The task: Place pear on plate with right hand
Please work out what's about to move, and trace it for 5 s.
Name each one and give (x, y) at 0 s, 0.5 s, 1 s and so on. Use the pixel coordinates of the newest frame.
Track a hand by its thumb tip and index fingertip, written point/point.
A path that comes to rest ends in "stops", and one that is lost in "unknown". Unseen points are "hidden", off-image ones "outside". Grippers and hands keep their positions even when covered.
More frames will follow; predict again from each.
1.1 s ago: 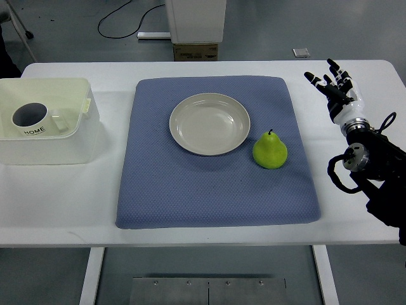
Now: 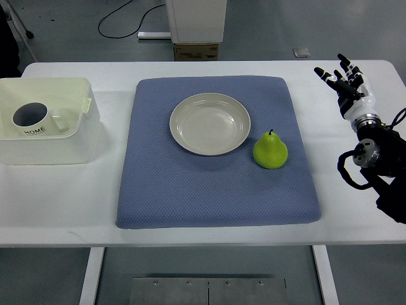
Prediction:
right robot hand: (316, 70)/(339, 55) (336, 65)/(360, 49) (350, 71)/(372, 53) (361, 83)/(383, 65) (361, 84)/(382, 65) (348, 89)/(366, 67) (326, 107)/(342, 80) (304, 124)/(318, 92) (285, 139)/(298, 104) (279, 143)/(293, 110) (267, 159)/(279, 124)

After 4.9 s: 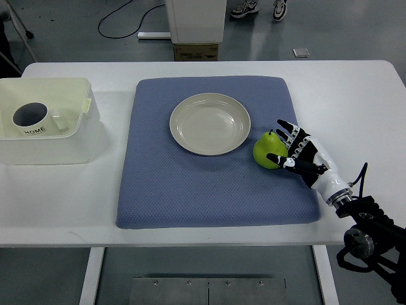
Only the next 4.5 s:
green pear: (270, 151) (274, 149) (273, 135) (267, 83) (230, 82) (215, 93) (216, 111) (216, 121) (218, 121) (220, 122)
right robot hand: (268, 156)/(279, 121) (265, 167)/(278, 135) (265, 145)/(276, 121) (258, 95)/(274, 71) (221, 94)/(234, 70) (206, 105)/(216, 79) (207, 119)/(215, 89) (207, 124)/(215, 88) (224, 118)/(235, 83) (271, 102)/(287, 70)

